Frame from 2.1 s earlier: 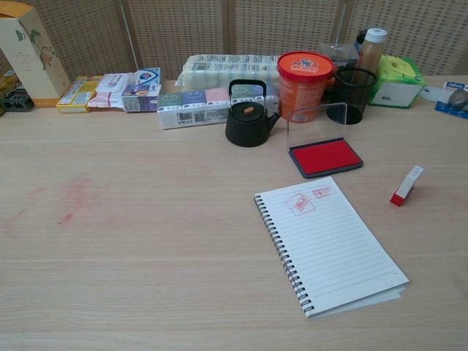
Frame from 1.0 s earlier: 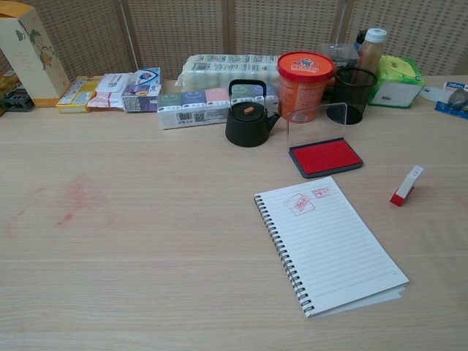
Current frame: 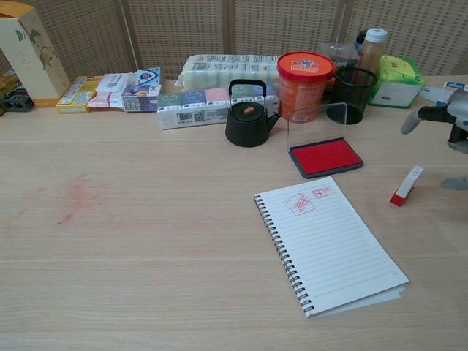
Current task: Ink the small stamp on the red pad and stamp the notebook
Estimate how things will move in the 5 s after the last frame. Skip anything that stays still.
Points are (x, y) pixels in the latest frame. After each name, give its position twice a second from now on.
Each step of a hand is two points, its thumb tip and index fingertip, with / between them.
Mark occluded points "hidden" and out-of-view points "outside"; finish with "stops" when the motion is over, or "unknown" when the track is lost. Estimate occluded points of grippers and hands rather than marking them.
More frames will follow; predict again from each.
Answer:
small red and white stamp: (407, 186) (407, 186) (407, 186) (405, 185) (401, 184) (384, 177) (359, 167) (326, 145) (327, 144) (329, 151) (323, 156)
right robot hand: (442, 184)/(404, 132) (425, 186)/(394, 147) (420, 186)/(395, 159) (413, 185)/(399, 167) (407, 186)/(403, 173) (391, 181)/(391, 169) (368, 171)/(367, 159) (331, 148)/(327, 137) (331, 146)/(325, 136) (329, 150)/(323, 141) (323, 155)/(316, 145)

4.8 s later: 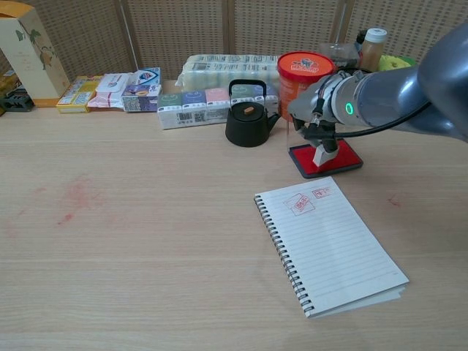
small red and white stamp: (325, 156) (320, 156) (319, 153) (317, 153) (314, 153) (310, 151) (312, 150) (312, 155) (323, 171) (312, 216) (322, 222)
right robot hand: (325, 155)/(318, 146) (320, 154)/(313, 144) (319, 151)/(312, 140) (318, 151)/(311, 140) (314, 151)/(307, 141) (311, 150)/(304, 141) (312, 148)/(305, 143) (313, 154)/(304, 143) (328, 167)/(316, 156) (313, 213)/(304, 201) (324, 217)/(314, 205)

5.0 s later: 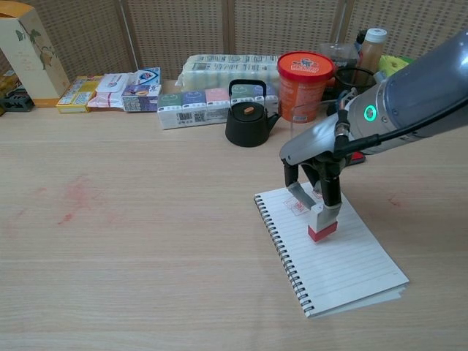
small red and white stamp: (322, 222) (314, 223) (309, 221) (312, 225) (327, 219) (358, 175) (395, 147) (411, 160) (411, 171) (408, 174) (407, 178)
right robot hand: (324, 217)/(314, 205) (314, 218)/(305, 208) (309, 218)/(300, 207) (313, 224)/(304, 214) (330, 217)/(320, 206) (363, 173)/(354, 163) (400, 143)/(392, 134) (414, 157)/(408, 147) (412, 168)/(407, 158) (410, 173)/(406, 162) (412, 173)/(407, 162)

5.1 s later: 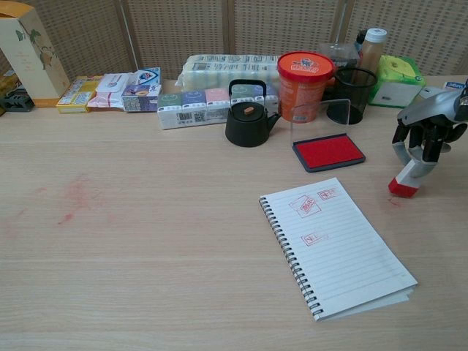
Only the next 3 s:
small red and white stamp: (407, 179) (407, 182) (404, 182) (401, 190) (402, 195) stops
right robot hand: (413, 173)/(407, 162) (413, 169)/(405, 161) (410, 169)/(401, 161) (411, 175)/(400, 167) (414, 180)/(397, 169) (432, 167)/(411, 154) (462, 112)/(435, 93)

